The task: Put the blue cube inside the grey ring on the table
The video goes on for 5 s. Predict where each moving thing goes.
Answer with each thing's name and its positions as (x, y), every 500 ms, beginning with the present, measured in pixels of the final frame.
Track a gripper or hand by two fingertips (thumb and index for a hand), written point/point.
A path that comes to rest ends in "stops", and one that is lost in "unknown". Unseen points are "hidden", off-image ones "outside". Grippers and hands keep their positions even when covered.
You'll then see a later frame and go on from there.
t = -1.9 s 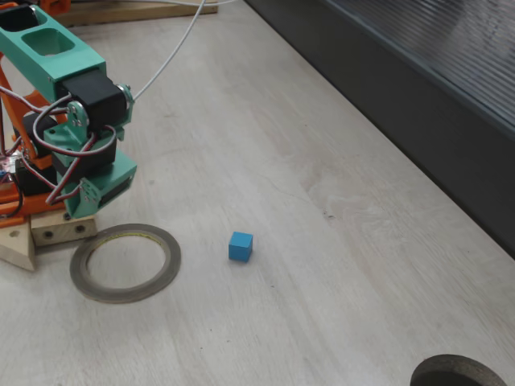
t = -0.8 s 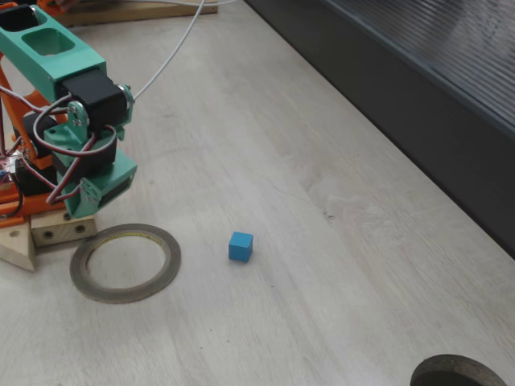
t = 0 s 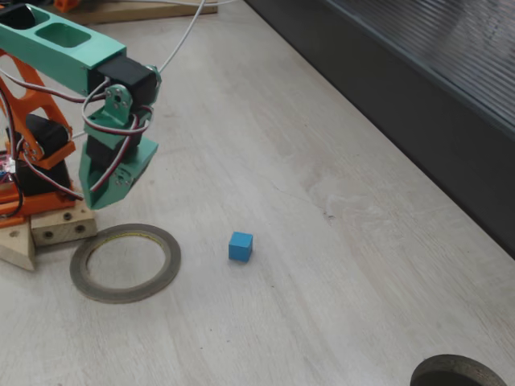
gripper: (92, 203)/(92, 203) (100, 195)/(100, 195) (137, 211)/(137, 211) (198, 237)/(198, 237) (222, 249)/(222, 249) (232, 247)/(232, 247) (239, 253)/(239, 253) (246, 251)/(246, 251) (246, 251)/(246, 251) (237, 248)/(237, 248) (228, 245)/(228, 245)

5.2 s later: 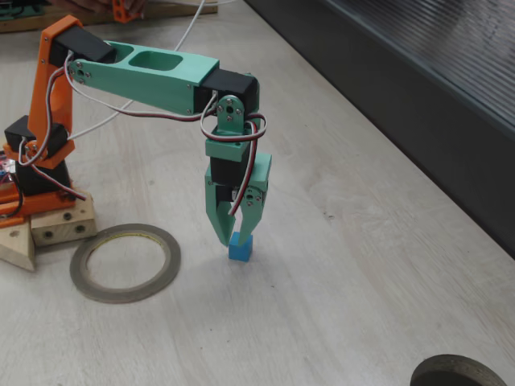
blue cube: (241, 247) (241, 247) (239, 246) (237, 246) (235, 245) (233, 245) (233, 245) (233, 246) (235, 234) (238, 222) (237, 218)
human hand on the left: (105, 1)/(111, 6) (104, 1)/(109, 7) (108, 2)/(117, 14) (113, 5)/(129, 24) (118, 7)/(139, 33) (120, 9)/(141, 38) (120, 8)/(140, 36) (122, 4)/(138, 29) (118, 1)/(127, 18) (109, 1)/(115, 11) outside
gripper: (228, 246)/(236, 248) (202, 236)/(236, 249) (202, 237)/(241, 252) (201, 242)/(240, 258) (200, 243)/(237, 260) (201, 251)/(238, 267) (201, 251)/(238, 268) (213, 258)/(228, 264) (220, 259)/(232, 264) (232, 241)/(246, 244) (232, 241)/(246, 244)

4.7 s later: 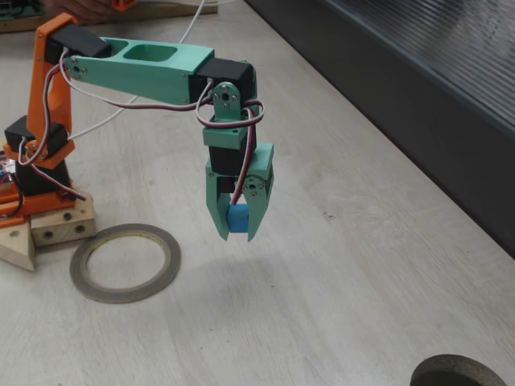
blue cube: (238, 219) (235, 217) (208, 216) (174, 215) (140, 215) (115, 216) (107, 219) (108, 223) (109, 228) (108, 231) (109, 232)
human hand on the right: outside outside outside outside outside (61, 6)/(67, 14) (59, 9)/(67, 19) (61, 12)/(66, 23) (62, 14)/(67, 27) stops
gripper: (232, 241)/(246, 244) (232, 241)/(246, 244) (228, 247)/(241, 250) (183, 241)/(195, 246) (138, 236)/(149, 243) (111, 230)/(122, 237) (103, 234)/(113, 242) (99, 237)/(109, 245) (104, 247)/(113, 255) stops

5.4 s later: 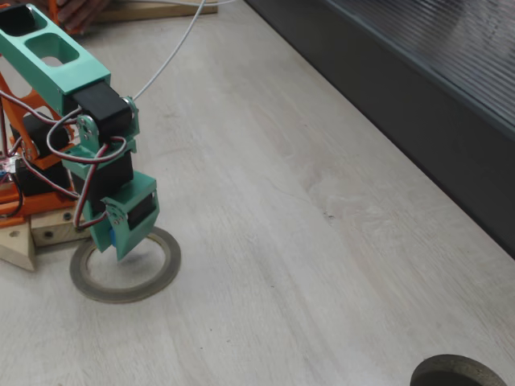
blue cube: (115, 236) (130, 249) (127, 248) stops
gripper: (112, 257)/(122, 264) (112, 257)/(129, 271) (97, 241)/(123, 264) (112, 247)/(139, 268) (96, 223)/(122, 247) (86, 205)/(112, 230) (83, 201)/(85, 202) (83, 200)/(83, 200) (72, 201)/(72, 201) (64, 204)/(64, 204) (64, 204)/(64, 204)

